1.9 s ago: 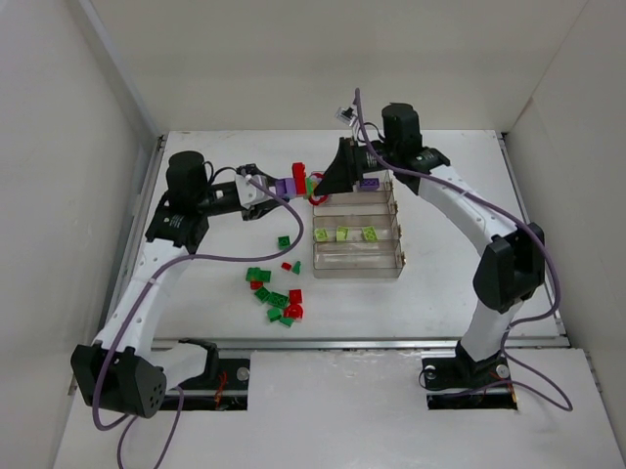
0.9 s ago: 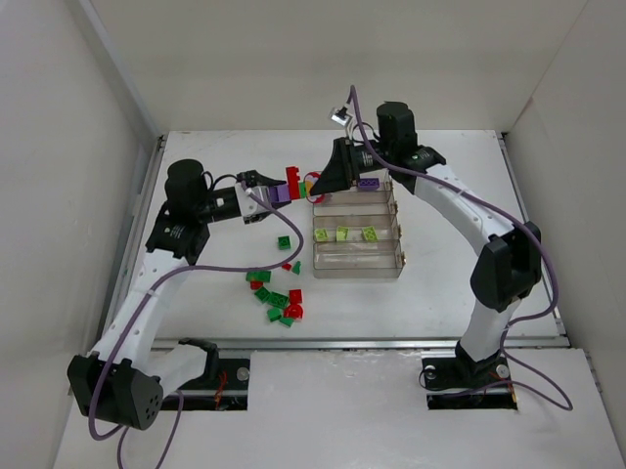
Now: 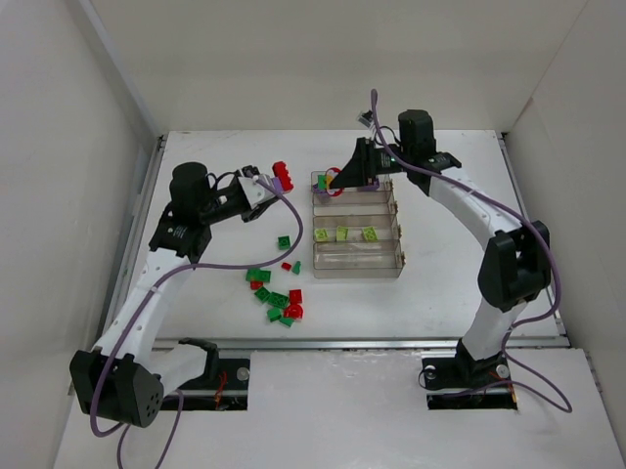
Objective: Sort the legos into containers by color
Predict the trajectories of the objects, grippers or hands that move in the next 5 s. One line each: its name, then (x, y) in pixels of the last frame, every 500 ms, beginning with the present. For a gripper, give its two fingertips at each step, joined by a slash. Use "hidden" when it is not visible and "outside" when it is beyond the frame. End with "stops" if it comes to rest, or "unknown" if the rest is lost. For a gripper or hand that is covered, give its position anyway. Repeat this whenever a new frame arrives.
purple rounded patterned brick: (275, 185) hidden (273, 247) stops
red rectangular brick: (283, 176) (282, 214) (283, 239) stops
long green brick: (322, 182) (323, 183) (324, 186) (303, 197) (301, 199) (300, 207) (291, 206) (288, 207) (299, 212) (334, 249) (331, 259)
red rounded flower brick: (334, 182) (337, 183) (339, 187) (321, 196) (319, 198) (316, 200) (347, 185) (352, 202) (372, 210) stops
robot's left gripper: (276, 182)/(281, 194) (267, 222)/(271, 231) (269, 231)/(275, 255) (285, 187)/(297, 213) (295, 194)/(305, 208) (300, 200)/(302, 202) (291, 199)/(293, 201) (288, 199)/(290, 202) (298, 205)/(300, 208) (337, 245)/(337, 249) (336, 239)/(336, 272)
robot's right gripper: (330, 185)/(333, 185) (334, 185)/(339, 185) (334, 189)/(339, 189) (316, 199)/(324, 197) (312, 202)/(321, 199) (308, 204)/(317, 201) (341, 186)/(351, 184) (341, 203)/(356, 193) (340, 198)/(366, 184) (363, 195)/(393, 187) (358, 203)/(388, 194)

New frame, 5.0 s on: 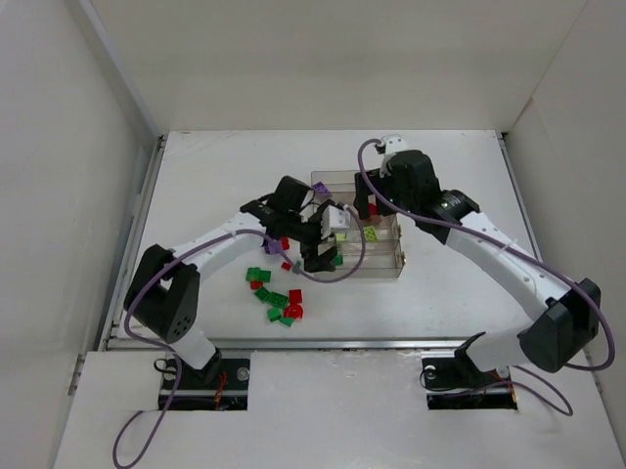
purple rounded patterned brick: (273, 247) (273, 247) (272, 243) (270, 241) (268, 240) (268, 236) (267, 239) (265, 243) (264, 244) (262, 245) (276, 224)
robot's left gripper: (334, 235)/(335, 268) (231, 189)/(266, 208) (213, 210)/(251, 220) (218, 211)/(255, 223) (223, 211)/(259, 225) (225, 213)/(260, 228) (227, 213)/(262, 229) (228, 214)/(262, 229) (228, 214)/(262, 229) (232, 215)/(258, 228) (232, 210)/(253, 237)
robot's right gripper: (355, 202)/(386, 193) (286, 207)/(311, 194) (273, 242)/(292, 232) (272, 242)/(287, 234) (270, 237)/(279, 232) (274, 253)/(286, 244) (273, 250)/(285, 241) (267, 241)/(278, 231) (269, 244)/(278, 235) (269, 244)/(276, 237) (289, 222)/(296, 217)

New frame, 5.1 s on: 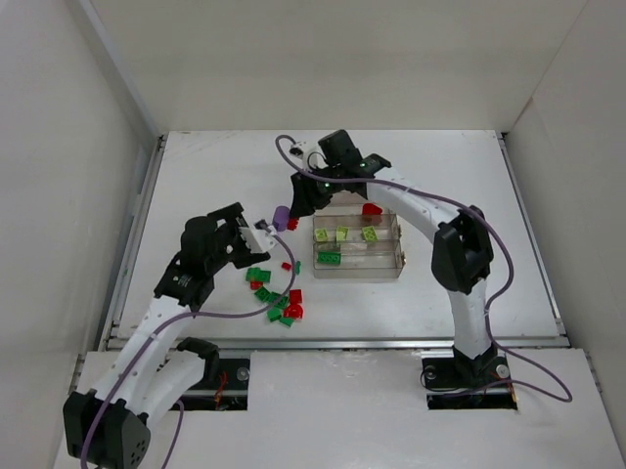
purple rounded patterned brick: (281, 218) (276, 220) (281, 225) (290, 232) (290, 224) (284, 229) (259, 258) (249, 251) (246, 249) hidden (246, 249)
red rectangular brick: (293, 221) (290, 222) (295, 227) (303, 233) (304, 226) (298, 226) (289, 230) (314, 217) (348, 204) (351, 209) (352, 209)
robot's left gripper: (237, 209)/(254, 239) (264, 208)/(266, 233) (269, 226)/(269, 227) (256, 227)/(257, 229) (274, 213)/(279, 251) (281, 219)/(281, 232) (285, 220)/(285, 240) (280, 213)/(283, 239) (265, 215)/(275, 249) (256, 231)/(270, 262) (240, 223)/(260, 247)
robot's right gripper: (290, 217)/(297, 211) (287, 214)/(294, 209) (287, 219)/(293, 214) (299, 227)/(306, 223) (300, 218)/(307, 215) (295, 219)/(303, 215) (283, 226)/(290, 222) (297, 211)/(306, 209) (344, 193)/(355, 193) (337, 194)/(365, 195) (333, 189)/(363, 186)

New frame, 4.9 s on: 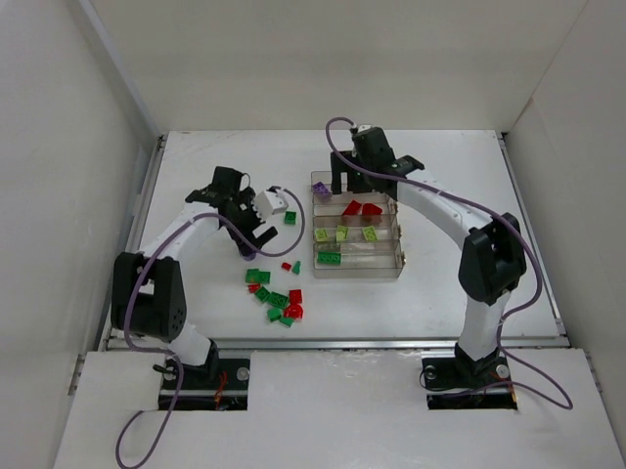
purple rounded patterned brick: (246, 249) (246, 249) (247, 247) (247, 244) hidden hidden (349, 188) stops
robot's left gripper: (245, 222)/(260, 250) (231, 229)/(262, 238) (232, 242)/(260, 243) (241, 248)/(256, 248) (275, 175)/(288, 183) (328, 165)/(336, 177) (327, 160)/(344, 186) (206, 146)/(245, 144) (159, 204)/(196, 193) stops
robot's right gripper: (334, 187)/(363, 184) (333, 194)/(362, 191) (334, 193)/(363, 190) (334, 193)/(363, 190) (354, 183)/(383, 184) (373, 175)/(402, 177) (374, 176)/(403, 179) (305, 165)/(337, 158) (275, 207)/(303, 200) (275, 222)/(301, 215) (281, 221)/(291, 217)

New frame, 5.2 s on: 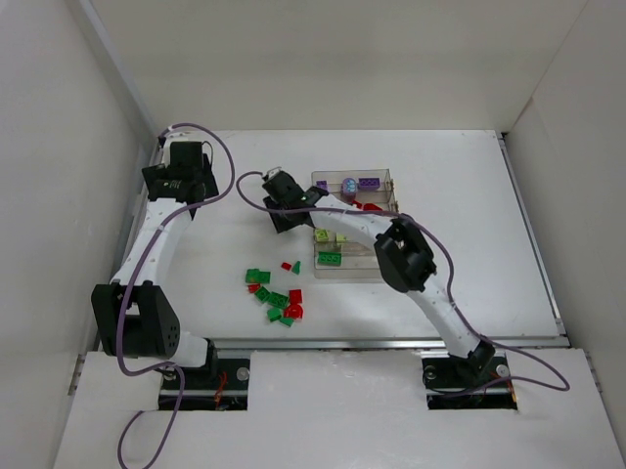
long green brick: (259, 277) (259, 277) (259, 277) (259, 277) (259, 277) (259, 277) (258, 278) hidden hidden (313, 182) hidden
robot's left gripper: (163, 200)/(201, 190) (170, 195)/(208, 185) (183, 194)/(218, 185) (188, 196)/(222, 188) (175, 199)/(211, 191) (171, 200)/(207, 190) (171, 199)/(207, 190) (173, 201)/(209, 192) (204, 193)/(237, 192) (288, 180)/(317, 199) (297, 184)/(322, 187)
robot's right gripper: (279, 226)/(289, 221) (319, 229)/(330, 223) (340, 252)/(356, 246) (325, 258)/(351, 243) (267, 276)/(281, 252) (246, 283)/(256, 260) (249, 282)/(253, 273) (242, 265)/(246, 255) (288, 200)/(297, 195) (307, 166)/(319, 167) (310, 167)/(321, 170)

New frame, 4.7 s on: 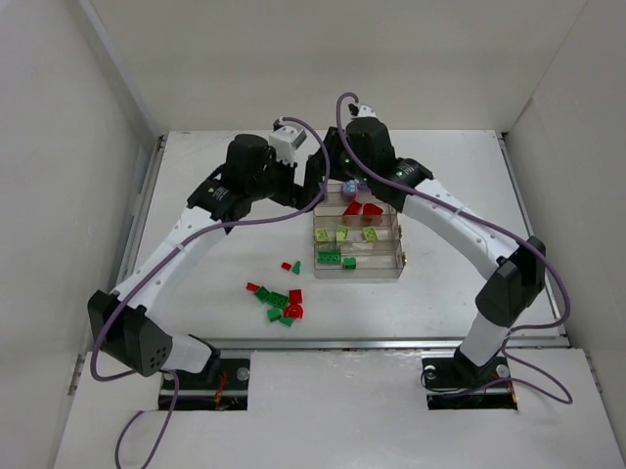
long green brick: hidden hidden hidden (291, 192) (289, 194) (299, 199) (337, 237) hidden (335, 255) stops
robot's left gripper: (293, 182)/(324, 196) (301, 186)/(319, 188) (307, 187)/(310, 187) (288, 202)/(292, 202) (284, 206)/(288, 206) (286, 207)/(290, 207) (333, 238)/(334, 242) (336, 247)/(336, 255) (337, 216)/(343, 245) (196, 189)/(226, 188) (175, 207)/(203, 199)
robot's right gripper: (309, 161)/(320, 164) (310, 170)/(321, 173) (305, 173)/(316, 176) (325, 182)/(336, 184) (367, 253)/(379, 253) (364, 247)/(386, 250) (391, 206)/(416, 216) (395, 209)/(419, 219) (383, 207)/(413, 213) (296, 208)/(323, 199) (289, 256)/(304, 247)

